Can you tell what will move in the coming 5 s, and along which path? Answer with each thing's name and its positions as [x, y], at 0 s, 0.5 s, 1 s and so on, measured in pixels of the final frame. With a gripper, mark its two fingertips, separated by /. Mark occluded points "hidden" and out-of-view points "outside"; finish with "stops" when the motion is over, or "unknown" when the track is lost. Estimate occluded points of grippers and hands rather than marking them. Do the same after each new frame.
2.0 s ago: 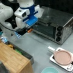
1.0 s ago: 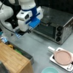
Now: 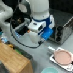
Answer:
gripper: [41, 43]/[48, 36] [44, 50]/[51, 42] [47, 58]/[55, 50] [48, 64]/[56, 56] [50, 68]/[57, 59] outside/[57, 65] outside/[56, 69] outside/[56, 69] outside/[55, 69] outside/[53, 70] outside/[52, 71]

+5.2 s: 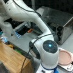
gripper: outside/[52, 71] outside/[54, 71] outside/[54, 72] outside/[54, 72] outside outside outside outside outside [56, 72]/[58, 67] [58, 67]/[60, 63]

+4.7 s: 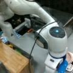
gripper: [57, 70]/[59, 66] [59, 65]/[61, 61] [59, 62]/[62, 59] [62, 59]/[64, 55] [63, 56]/[66, 52] [61, 56]/[64, 53] [61, 56]/[63, 53] [61, 55]/[63, 52] [61, 55]/[63, 52] [61, 56]/[63, 52] [60, 57]/[65, 51]

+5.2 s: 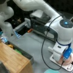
gripper: [60, 58]/[65, 50] [60, 58]/[65, 50] [60, 57]/[66, 49] [61, 55]/[66, 47] [60, 54]/[66, 46] [54, 50]/[60, 43] [44, 47]/[51, 41] [37, 45]/[43, 39] [31, 44]/[38, 38] [26, 45]/[33, 39] [21, 47]/[29, 40]

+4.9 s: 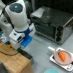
gray drawer: [17, 55] [17, 55] [17, 55] [17, 55] [17, 55] [17, 55] [17, 55] [18, 55] [18, 54] [18, 54] [19, 53]
yellow toy bell pepper: [10, 48] hidden hidden hidden hidden hidden hidden hidden [10, 47] [11, 47] [12, 46]
green toy vegetable: [18, 52] [18, 52] [18, 52] [18, 52] [18, 52] [18, 52] [18, 52] [18, 52] [19, 52] [20, 52] [21, 51]
gripper: [22, 47]/[30, 40] [17, 47]/[25, 40] [16, 48]/[24, 41] [17, 49]/[24, 42] [18, 50]/[26, 44] [19, 52]/[27, 45] [19, 52]/[27, 45] [21, 51]/[28, 44] [22, 50]/[29, 43] [23, 49]/[30, 43] [24, 47]/[31, 41]

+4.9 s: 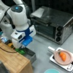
gray drawer: [19, 53] [20, 52] [21, 52] [22, 51] [22, 51] stops
yellow toy bell pepper: [11, 46] [12, 45] [14, 44] [15, 44] [16, 43] stops
green toy vegetable: [20, 51] [22, 50] [23, 49] [24, 48] [24, 48] stops
gripper: [23, 48]/[31, 42] [25, 46]/[32, 41] [26, 45]/[33, 40] [28, 44]/[34, 39] [28, 44]/[35, 38] [29, 44]/[36, 38] [28, 44]/[35, 39] [27, 45]/[34, 39] [28, 44]/[36, 38] [31, 44]/[38, 38] [33, 43]/[40, 37]

